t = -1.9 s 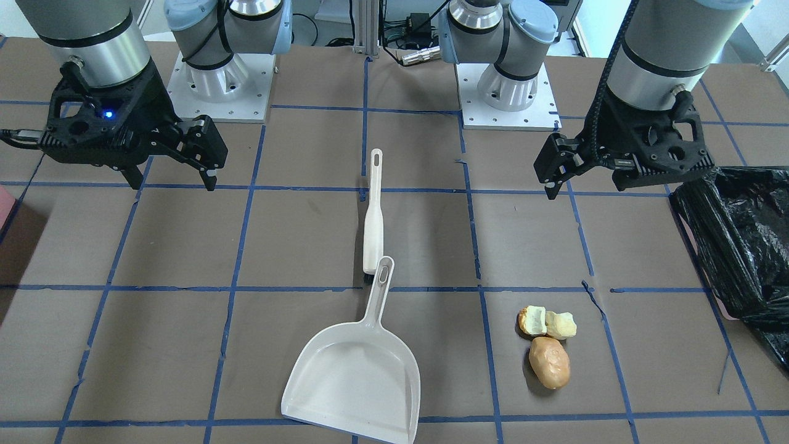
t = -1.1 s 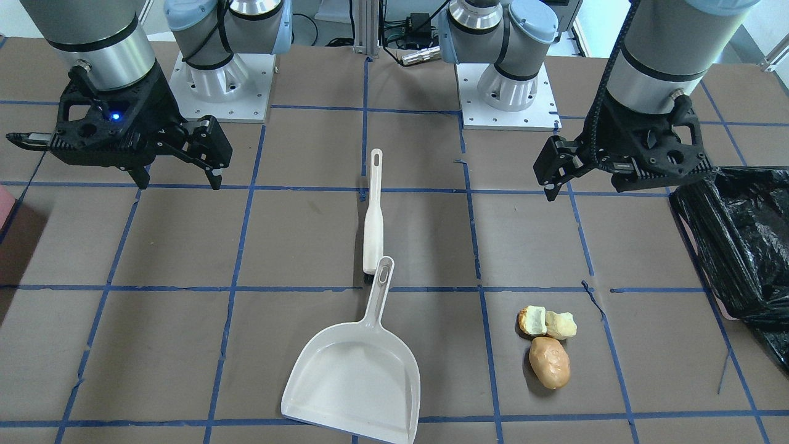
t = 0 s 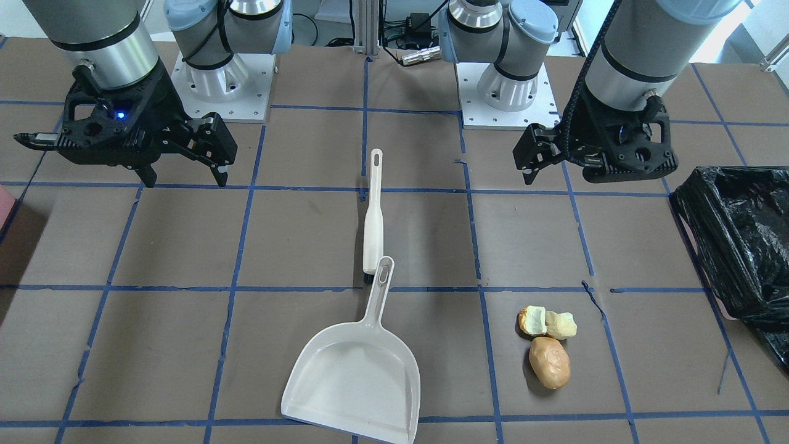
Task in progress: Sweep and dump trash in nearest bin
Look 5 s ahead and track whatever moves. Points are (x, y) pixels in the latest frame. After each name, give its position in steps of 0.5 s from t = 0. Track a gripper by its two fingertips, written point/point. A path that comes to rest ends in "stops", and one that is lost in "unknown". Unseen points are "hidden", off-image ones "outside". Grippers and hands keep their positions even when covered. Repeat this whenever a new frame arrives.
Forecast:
robot's left gripper: (585, 174)/(525, 179) (573, 178)/(514, 182) (546, 193)/(489, 193) (515, 212)/(461, 207) (464, 246)/(414, 234) (428, 274)/(381, 258) (406, 288)/(361, 271) (398, 286)/(354, 270) (397, 285)/(357, 271) (392, 284)/(362, 274) (384, 285)/(366, 279)

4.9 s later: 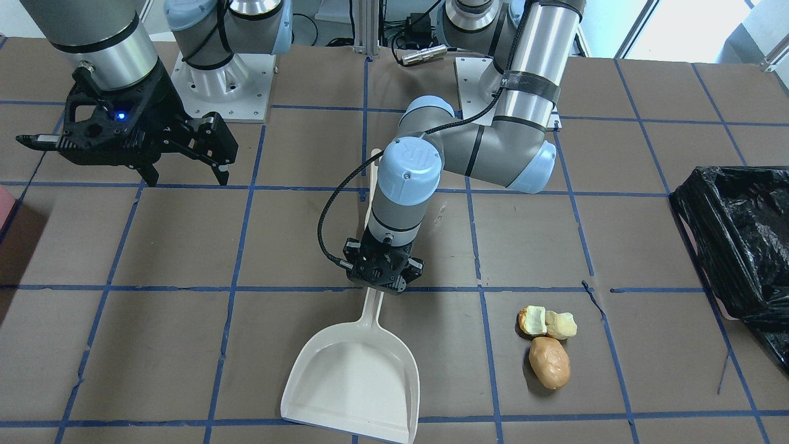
white dustpan: (354, 366) (363, 374) (372, 382) (410, 375) (473, 353) (536, 332) (578, 323) (614, 318) (650, 312) (645, 311) (629, 311)
robot's left gripper: (387, 285)/(365, 278) (384, 288)/(368, 283) (388, 295)/(371, 289) (447, 296)/(429, 289) (522, 281)/(505, 271) (605, 264)/(589, 251) (674, 255)/(659, 240) (719, 254)/(706, 239) (747, 272)/(735, 256) (740, 282)/(731, 266) (716, 290)/(708, 274)
robot's right gripper: (221, 181)/(155, 181) (221, 181)/(155, 181) (222, 180)/(156, 180) (222, 181)/(156, 181) (223, 180)/(157, 180) (226, 182)/(160, 182) (226, 182)/(160, 182) (259, 180)/(195, 182) (338, 165)/(282, 168) (389, 149)/(341, 146) (399, 160)/(358, 159)

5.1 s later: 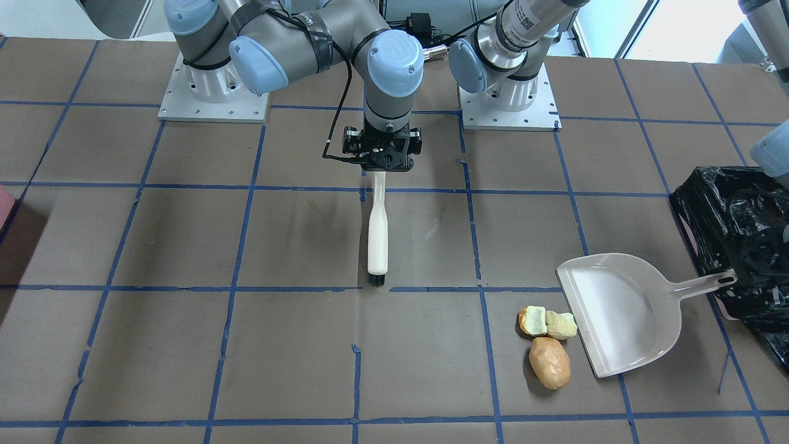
white dustpan: (627, 311) (618, 313) (609, 316) (599, 318) stops
white brush with black bristles: (377, 222) (377, 222) (377, 222) (377, 222) (377, 222) (380, 223) (386, 227) (400, 239) (441, 284) (477, 311) (510, 318)
robot's left gripper: (713, 291)/(706, 275) (702, 298)/(694, 283) (696, 299)/(689, 284) (686, 299)/(679, 284) stops
robot's right gripper: (398, 161)/(358, 160) (395, 166)/(360, 166) (394, 169)/(364, 170) (399, 173)/(370, 175) (393, 182)/(363, 184) (387, 182)/(367, 183) (385, 183)/(374, 183) (407, 190)/(394, 189) (460, 230)/(447, 225) (494, 262)/(481, 258) (513, 270)/(500, 269)

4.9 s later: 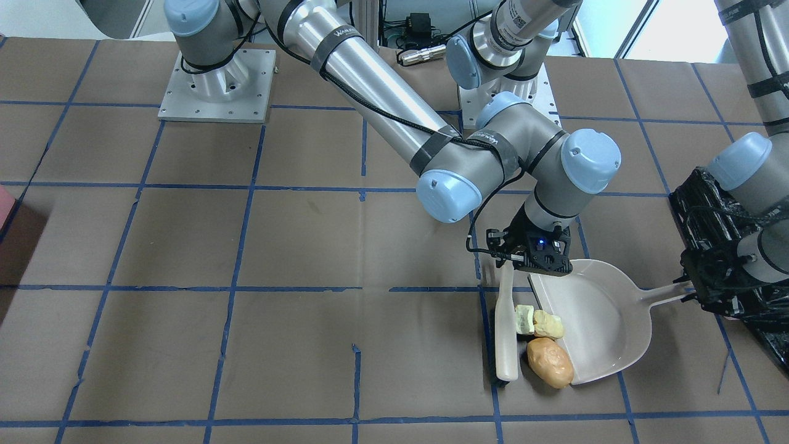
white dustpan: (597, 317) (595, 317) (594, 316) (593, 316) (595, 318) (596, 320) (610, 321) (648, 304) (703, 268) (758, 231) (788, 206)
white brush with black bristles: (505, 319) (536, 309) (567, 299) (573, 284) (509, 260) (446, 235) (395, 221) (373, 219) (373, 222) stops
brown potato: (549, 363) (575, 347) (602, 331) (618, 320) (607, 324) (595, 328) (607, 328) (626, 326) hidden hidden hidden
pale bread piece with crust: (521, 319) hidden hidden hidden hidden (583, 289) (592, 287) (627, 273) (685, 244) (744, 216) (778, 195)
golden yellow bread piece: (549, 323) (572, 314) (595, 304) (611, 298) (611, 301) (611, 303) (623, 302) (635, 300) hidden hidden hidden
robot's left gripper: (682, 297)/(675, 282) (683, 297)/(676, 282) (682, 297)/(675, 282) (676, 295)/(669, 280) (676, 295)/(669, 280) (677, 296)/(669, 281) (681, 295)/(672, 281) (705, 278)/(693, 264) (762, 243)/(747, 231) outside outside
robot's right gripper: (510, 268)/(497, 267) (536, 273)/(525, 276) (557, 252)/(546, 257) (549, 232)/(538, 237) (498, 209)/(487, 212) (431, 175)/(419, 176) (393, 164)/(380, 163) (374, 180)/(362, 180) (372, 183)/(360, 183) (373, 182)/(358, 182) (388, 182)/(347, 181)

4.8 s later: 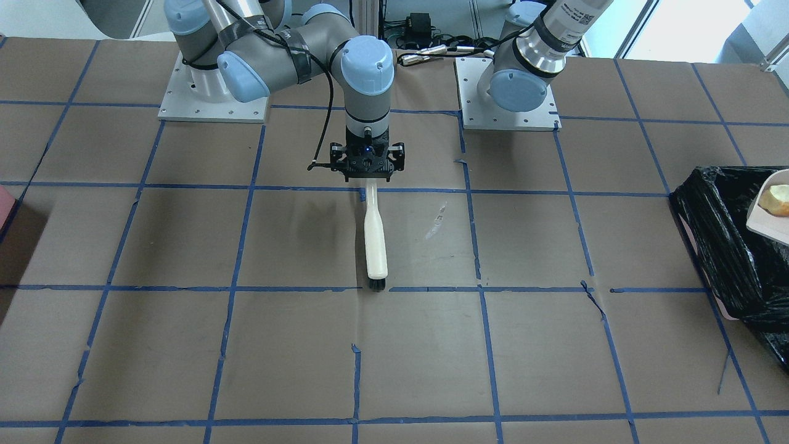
white dustpan: (788, 210) (788, 202) (788, 195) (788, 190) (788, 187) (788, 182) (788, 178) (788, 176) (778, 202) (760, 244) (682, 288)
pale bread piece with crust: (777, 200) (779, 189) (782, 178) (785, 171) (782, 183) (770, 214) (759, 245) (753, 245) hidden hidden (752, 241)
robot's left gripper: outside outside outside outside outside outside outside outside outside outside outside/(772, 206)
robot's right gripper: (383, 181)/(349, 181) (389, 189)/(346, 189) (364, 184)/(313, 182) (299, 167)/(239, 170) (243, 166)/(176, 168) (242, 169)/(175, 172) (237, 170)/(170, 173) (229, 171)/(162, 174) stops

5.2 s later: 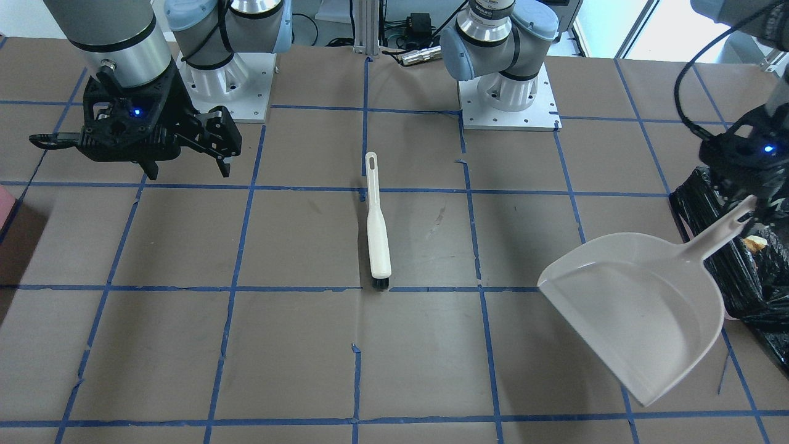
white dustpan: (642, 305) (544, 319) (482, 333) (440, 347) (399, 361) (386, 363) (377, 363) stops
robot's left gripper: (743, 233)/(723, 219) (623, 243)/(605, 230) (550, 243)/(532, 232) (482, 246)/(464, 240) (428, 264)/(410, 260) (394, 275)/(377, 272) (388, 275)/(372, 274) (398, 275)/(367, 273) (472, 248)/(421, 248) (530, 195)/(474, 196) (568, 168)/(508, 169)

